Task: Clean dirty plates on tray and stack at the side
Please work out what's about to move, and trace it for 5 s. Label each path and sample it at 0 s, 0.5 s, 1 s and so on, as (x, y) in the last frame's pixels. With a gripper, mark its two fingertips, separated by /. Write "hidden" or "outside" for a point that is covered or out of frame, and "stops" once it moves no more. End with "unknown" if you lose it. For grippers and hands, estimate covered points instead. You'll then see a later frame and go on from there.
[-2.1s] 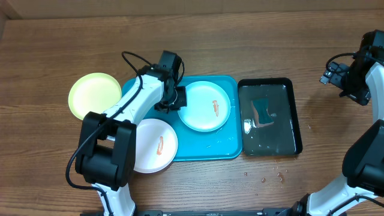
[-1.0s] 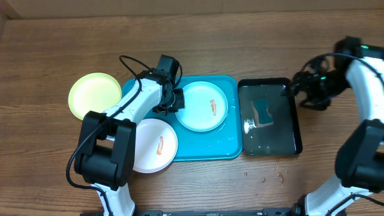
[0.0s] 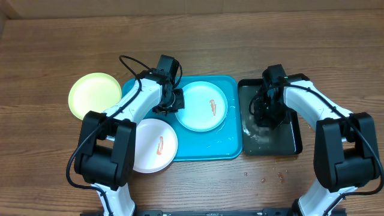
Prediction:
green sponge: (263, 113) (264, 113) (264, 115) (263, 117) (263, 117) (263, 117) (263, 117) (266, 118) (272, 121) stops
robot's right gripper: (263, 127)/(263, 127) (252, 119)/(275, 119) (260, 117)/(265, 117) (262, 118)/(263, 118) (256, 113)/(273, 114) (261, 111)/(265, 111) (259, 112)/(276, 114) (258, 117)/(267, 118) (272, 118)/(273, 118) (270, 118)/(270, 118) (269, 118)/(269, 118)

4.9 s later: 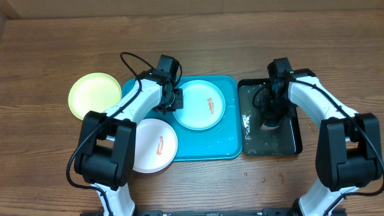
green sponge: (270, 119) (270, 119) (271, 120) (270, 116) (269, 106) (254, 94) (225, 90) (214, 96) (216, 100) (218, 102) (215, 106)
robot's right gripper: (269, 118)/(270, 118) (269, 118)/(269, 118) (270, 120)/(270, 120) (270, 111)/(271, 111) (269, 114)/(269, 114) (256, 85)/(256, 85) (218, 86)/(218, 86) (216, 96)/(216, 96) (218, 95)/(219, 95) (218, 102)/(218, 102) (211, 108)/(218, 107)

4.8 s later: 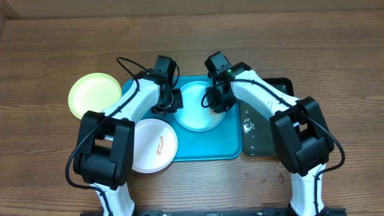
green sponge: (218, 105) (212, 107) (206, 110) (200, 112) (217, 95) (258, 107) (268, 116) (268, 119) (267, 118) stops
robot's right gripper: (217, 105)/(217, 105) (215, 107)/(216, 107) (214, 108)/(215, 108) (196, 118)/(196, 118) (212, 94)/(212, 94) (263, 110)/(263, 110) (254, 113)/(279, 116) (265, 119)/(269, 119) (260, 117)/(270, 118) (259, 121)/(275, 124) (258, 125)/(270, 127)

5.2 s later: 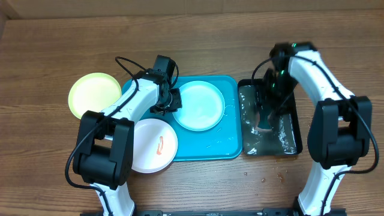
light blue plate: (199, 106) (199, 106) (208, 103) (231, 98) (255, 92) (273, 90) (277, 93) (261, 90) (212, 82) (150, 80) (90, 90)
robot's left gripper: (171, 109)/(174, 108) (171, 108)/(175, 107) (174, 105)/(174, 105) (186, 76)/(186, 76) (227, 81)/(227, 81) (253, 86)/(253, 86) (260, 88)/(261, 88) (244, 89)/(244, 89) (203, 85)/(203, 85) (118, 93)/(118, 93) (64, 110)/(64, 109)
robot's right gripper: (256, 112)/(277, 115) (278, 91)/(305, 98) (292, 80)/(319, 89) (294, 69)/(320, 78) stops

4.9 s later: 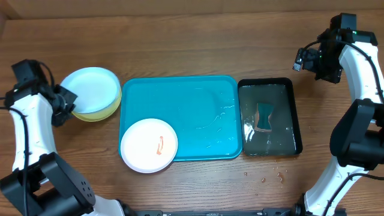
white plate with red smear: (149, 145) (149, 145) (149, 145) (149, 145) (149, 145) (149, 145) (149, 145) (154, 132) (172, 113) (186, 113) (190, 116)
robot's left gripper: (70, 109)/(70, 109) (70, 114)/(70, 114) (74, 113)/(74, 113) (74, 123)/(83, 110) (94, 134)/(105, 122) (111, 154)/(119, 148) (116, 161)/(124, 155) (132, 145)/(132, 145) (148, 126)/(148, 126) (164, 127)/(164, 127) (160, 133)/(170, 128)

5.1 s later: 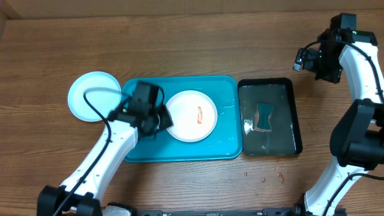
robot's left gripper: (159, 123)/(170, 119) (162, 118)/(168, 116) stops
robot's right gripper: (294, 69)/(320, 77) (294, 69)/(320, 77) (294, 69)/(320, 77) (294, 66)/(320, 75) (283, 82)/(303, 91) (268, 91)/(288, 97) (256, 108)/(278, 110) (255, 122)/(273, 124) (260, 124)/(276, 125) (260, 119)/(274, 120) (266, 113)/(270, 113)

